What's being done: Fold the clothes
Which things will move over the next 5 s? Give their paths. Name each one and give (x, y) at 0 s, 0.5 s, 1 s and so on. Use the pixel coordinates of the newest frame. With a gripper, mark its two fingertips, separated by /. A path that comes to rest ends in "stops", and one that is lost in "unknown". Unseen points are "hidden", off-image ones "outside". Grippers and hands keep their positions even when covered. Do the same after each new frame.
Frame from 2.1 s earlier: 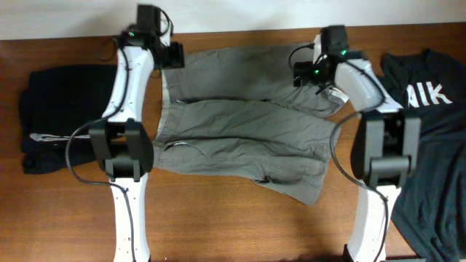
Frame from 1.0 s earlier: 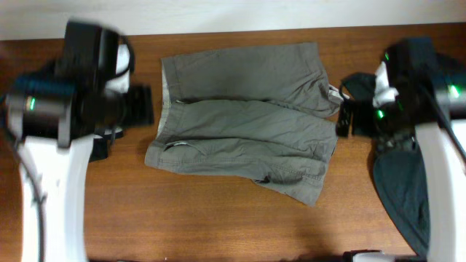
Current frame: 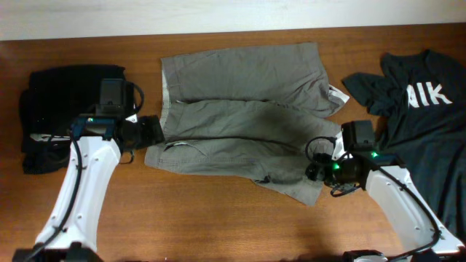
grey shorts: (248, 116) (248, 116) (248, 116) (248, 116) (248, 117) (247, 121) (246, 126) (245, 131) (243, 135) stops
robot's left gripper: (122, 143)/(156, 133) (133, 141)/(161, 133) (139, 140)/(158, 137) (153, 152)/(162, 150) (162, 158)/(162, 158) (159, 156)/(159, 156) (145, 170)/(145, 170) (126, 186)/(148, 176) (140, 139)/(149, 135) (161, 141)/(174, 137) (177, 143)/(177, 143)
robot's right gripper: (307, 173)/(327, 181) (306, 174)/(326, 182) (306, 175)/(326, 183) (308, 175)/(324, 182) (317, 180)/(317, 180) (323, 193)/(323, 193) (325, 210)/(326, 210) (315, 220)/(326, 224) (321, 165)/(339, 169) (314, 151)/(333, 154) (318, 147)/(336, 150)

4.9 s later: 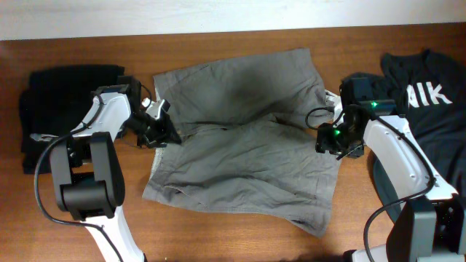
robot's left gripper: (175, 143)/(180, 141) (165, 143)/(165, 143) (150, 149)/(160, 145) (170, 125)/(171, 125) (170, 128)/(171, 128) (171, 141)/(171, 141) (165, 110)/(165, 109) (166, 116)/(166, 116) (160, 118)/(163, 118) (140, 133)/(153, 130) (134, 148)/(157, 142)
robot's right gripper: (317, 147)/(336, 151) (321, 146)/(333, 147) (322, 143)/(331, 144) (321, 142)/(322, 142) (316, 146)/(316, 146) (320, 140)/(320, 140) (324, 102)/(324, 102) (322, 115)/(322, 115) (329, 117)/(334, 118) (342, 132)/(358, 137) (325, 193)/(346, 202)

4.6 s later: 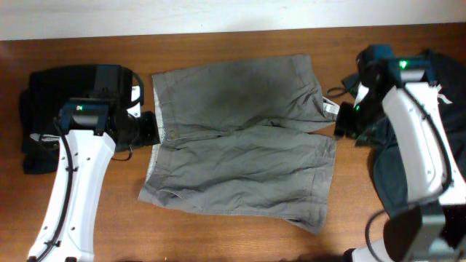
robot's left gripper: (135, 139)/(156, 135) (134, 148)/(157, 143) (132, 169)/(154, 161) (126, 173)/(146, 163) (126, 170)/(146, 161) (126, 170)/(146, 160) (127, 169)/(147, 159) (129, 171)/(149, 162) (140, 195)/(159, 185) (147, 199)/(163, 187) (151, 204)/(165, 192)
robot's right gripper: (336, 140)/(355, 145) (321, 202)/(341, 211) (307, 222)/(326, 232) (305, 224)/(322, 237) (304, 221)/(317, 237) (309, 218)/(317, 228) (315, 206)/(337, 218) (309, 214)/(325, 223) (306, 217)/(322, 226) stops

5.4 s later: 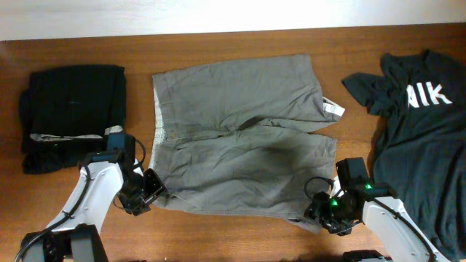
grey shorts: (240, 140) (240, 140) (240, 140) (241, 140) (241, 132) (241, 119) (241, 108) (241, 98) stops
robot's left gripper: (150, 208)/(166, 195) (150, 202)/(164, 188) (150, 211)/(163, 197) (156, 203)/(156, 203) (156, 188)/(156, 188) (144, 145)/(144, 145) (140, 103)/(140, 103) (149, 81)/(149, 81) (170, 73)/(170, 73) (162, 74)/(163, 74) (158, 83)/(161, 82)
robot's right gripper: (305, 215)/(321, 225) (305, 215)/(321, 225) (305, 214)/(321, 223) (313, 220)/(314, 220) (319, 190)/(319, 190) (328, 131)/(328, 131) (327, 67)/(327, 67) (320, 57)/(320, 57) (311, 56)/(311, 56) (305, 65)/(307, 65) (305, 65)/(307, 65)

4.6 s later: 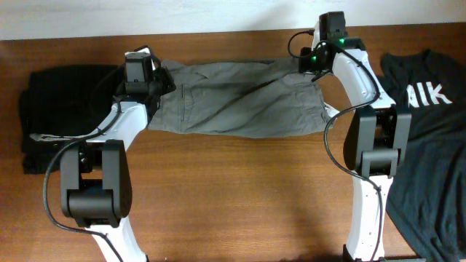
robot's left gripper: (162, 75)/(162, 75) (150, 81)/(164, 74) (165, 63)/(165, 63) (198, 79)/(198, 79) (193, 65)/(193, 65) (191, 71)/(191, 71) (182, 54)/(182, 54) (206, 97)/(206, 97) (203, 107)/(203, 107) (196, 96)/(196, 96) (194, 108)/(194, 108)
robot's right gripper: (305, 65)/(307, 65) (301, 63)/(311, 65) (302, 62)/(311, 63) (300, 60)/(301, 60) (299, 71)/(301, 72) (298, 78)/(303, 79) (306, 81)/(306, 81) (309, 116)/(309, 116) (315, 132)/(315, 132) (320, 108)/(320, 108) (310, 92)/(310, 92)

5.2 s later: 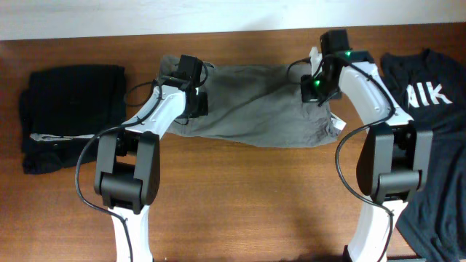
grey shorts: (248, 104) (247, 111) (245, 118) (244, 122) (244, 122) (244, 122) (244, 122) (244, 122) (243, 122) (239, 121) (235, 119)
robot's left gripper: (194, 109)/(194, 109) (192, 121)/(192, 121) (192, 137)/(192, 137) (161, 111)/(182, 110) (145, 111)/(164, 110) (151, 114)/(171, 113) (154, 120)/(173, 119) (161, 123)/(168, 122) (164, 124)/(165, 124) (161, 99)/(162, 98) (170, 92)/(171, 92)
robot's right gripper: (307, 98)/(307, 98) (305, 123)/(305, 123) (313, 142)/(313, 142) (301, 123)/(307, 123) (255, 118)/(258, 117) (254, 119)/(256, 118) (254, 118)/(256, 118) (252, 118)/(257, 117) (255, 121)/(255, 121) (245, 131)/(245, 131) (233, 129)/(233, 129)

